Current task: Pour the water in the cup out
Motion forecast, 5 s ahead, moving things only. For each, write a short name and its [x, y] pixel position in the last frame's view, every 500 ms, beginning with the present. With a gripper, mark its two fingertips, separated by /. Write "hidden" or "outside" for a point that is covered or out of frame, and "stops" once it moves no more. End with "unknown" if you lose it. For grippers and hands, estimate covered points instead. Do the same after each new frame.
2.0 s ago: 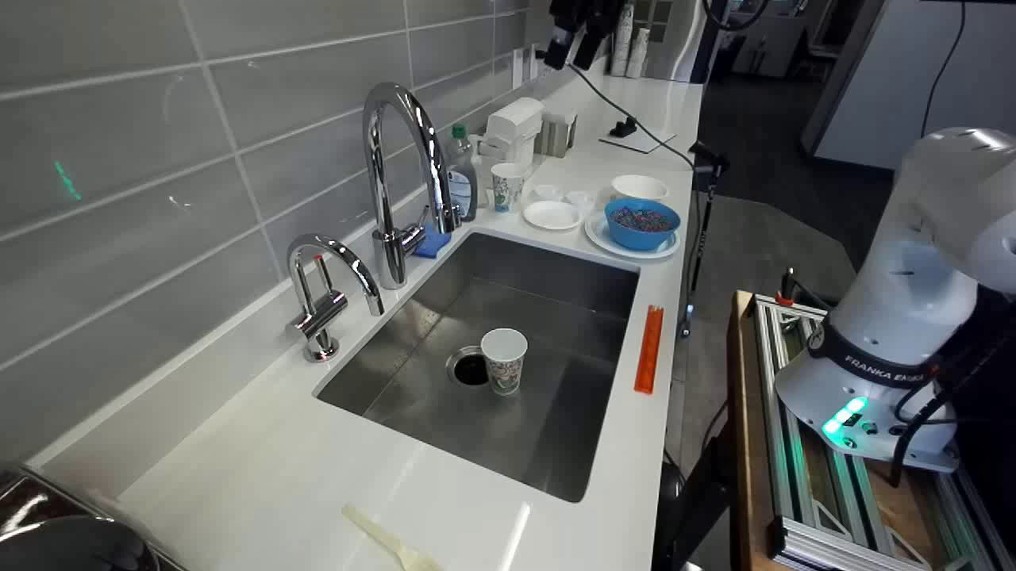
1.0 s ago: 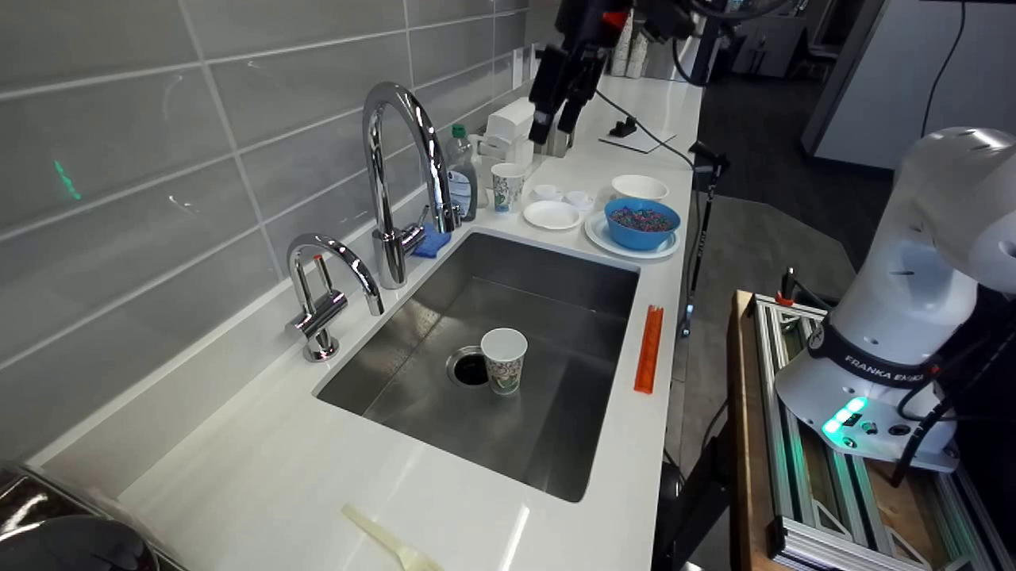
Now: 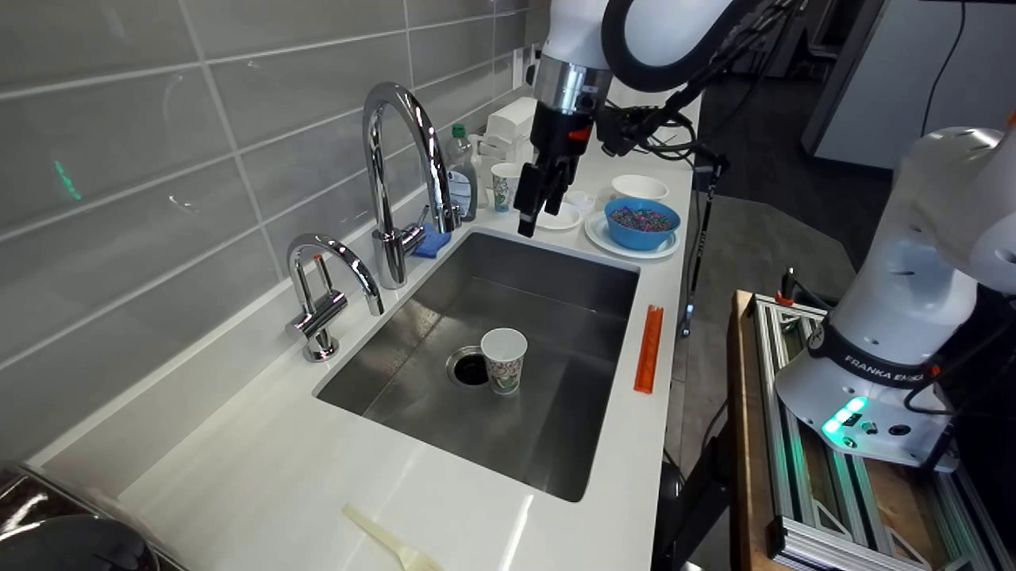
gripper: [550, 213]/[527, 234] [538, 251]/[514, 271] [535, 280]/[513, 301] [530, 280]/[509, 302] [531, 293]/[513, 316] [530, 306]/[515, 330] [523, 320]/[514, 336] [518, 325]/[512, 336] [514, 330]/[512, 334] [512, 333]/[511, 334] [512, 324]/[512, 325]

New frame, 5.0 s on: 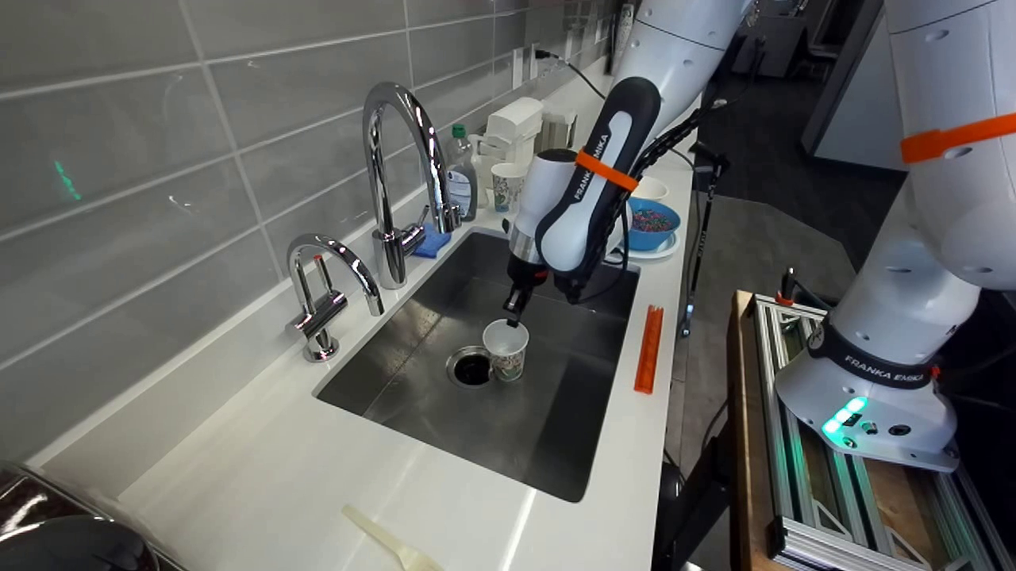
patterned paper cup: [506, 349] [506, 333] [508, 323] [510, 314] [511, 305] [511, 297] [512, 291] [515, 282] [516, 270] [518, 264] [521, 254]
gripper: [512, 324]/[512, 325] [512, 308]/[512, 309] [513, 302]/[513, 303] [516, 294]/[515, 295] [519, 284]/[518, 285] [519, 276]/[519, 277] [520, 271]/[520, 272] [523, 261]/[523, 262] [526, 251]/[525, 252] [528, 248]/[527, 249] [531, 237]/[530, 238]

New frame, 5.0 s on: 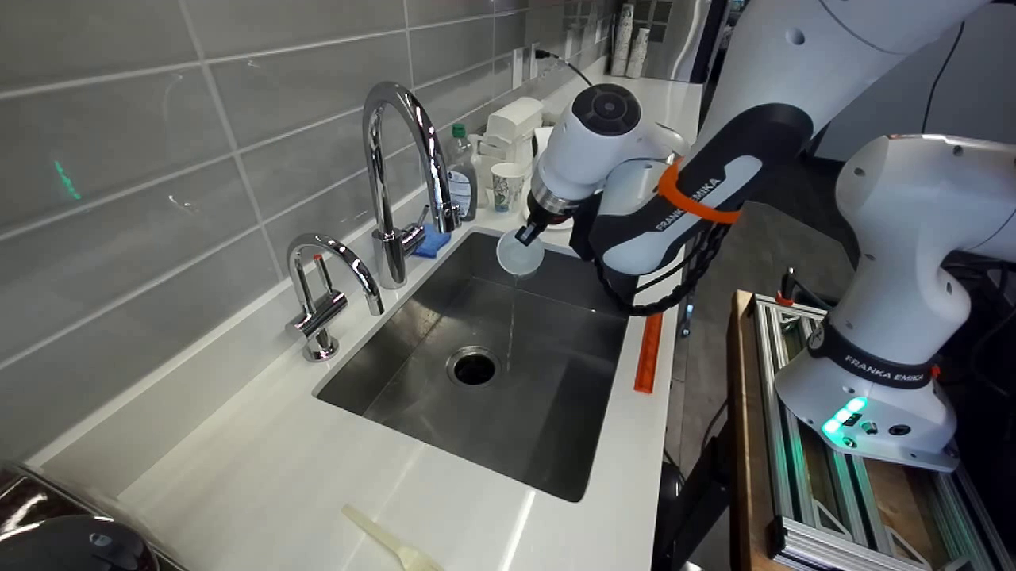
patterned paper cup: [521, 254] [522, 243] [526, 231] [528, 218] [530, 205] [532, 197] [533, 189] stops
gripper: [531, 237]/[530, 238] [533, 227]/[532, 228] [537, 216]/[536, 217] [541, 204]/[540, 205] [544, 190]/[543, 191] [544, 179]/[543, 180] [547, 174]/[546, 175] [549, 170]/[548, 172] stops

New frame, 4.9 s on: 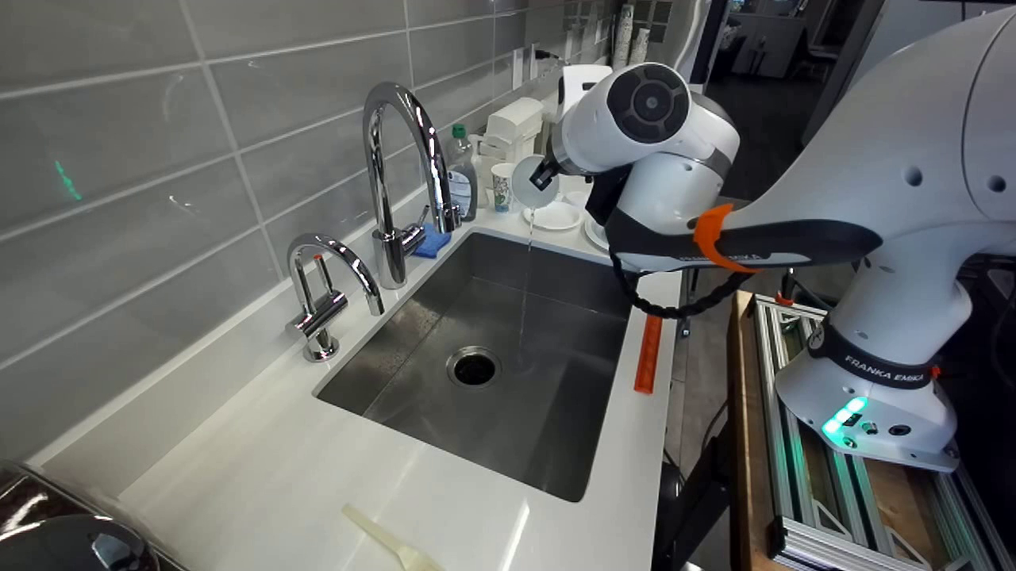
patterned paper cup: [535, 182] [535, 181] [536, 192] [541, 203] [545, 215] [547, 238] [549, 262] [549, 272] [549, 277] [547, 278] [541, 282]
gripper: [549, 166]/[548, 167] [549, 164]/[548, 165] [550, 173]/[549, 174] [553, 185]/[552, 187] [557, 194]/[556, 195] [555, 216]/[555, 217] [556, 238]/[555, 239] [555, 248]/[555, 249] [554, 254]/[553, 255] stops

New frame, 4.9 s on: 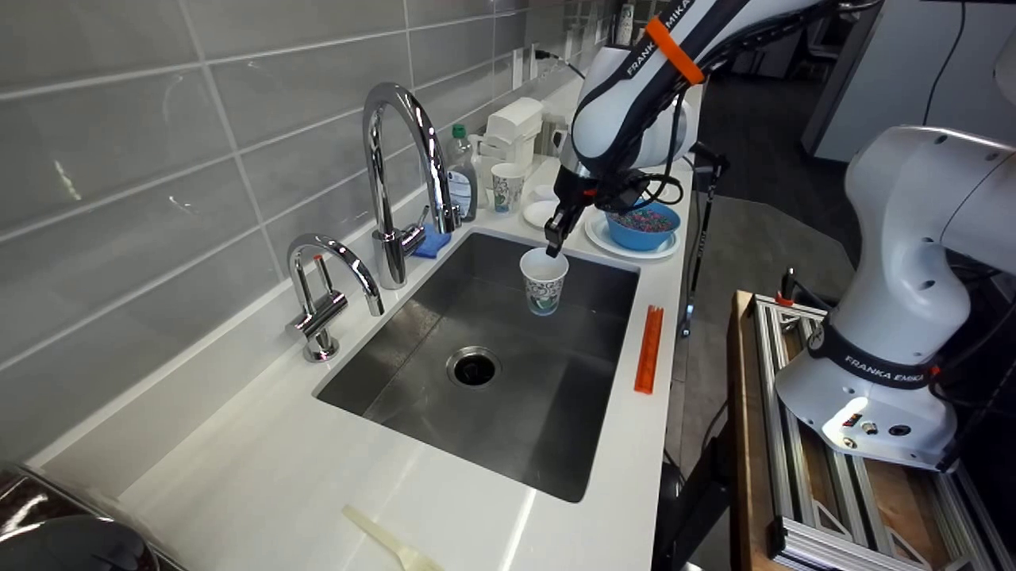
patterned paper cup: [543, 281] [528, 288] [519, 296] [520, 302] [527, 309] [527, 315] stops
gripper: [552, 255]/[551, 255] [537, 262]/[537, 263] [527, 277]/[527, 278] [527, 278]/[527, 278] [539, 287]/[539, 287] [535, 296]/[535, 297] [532, 294]/[526, 298] [536, 286]/[519, 298] [540, 271]/[519, 285] [556, 254]/[536, 272] [570, 254]/[552, 273]

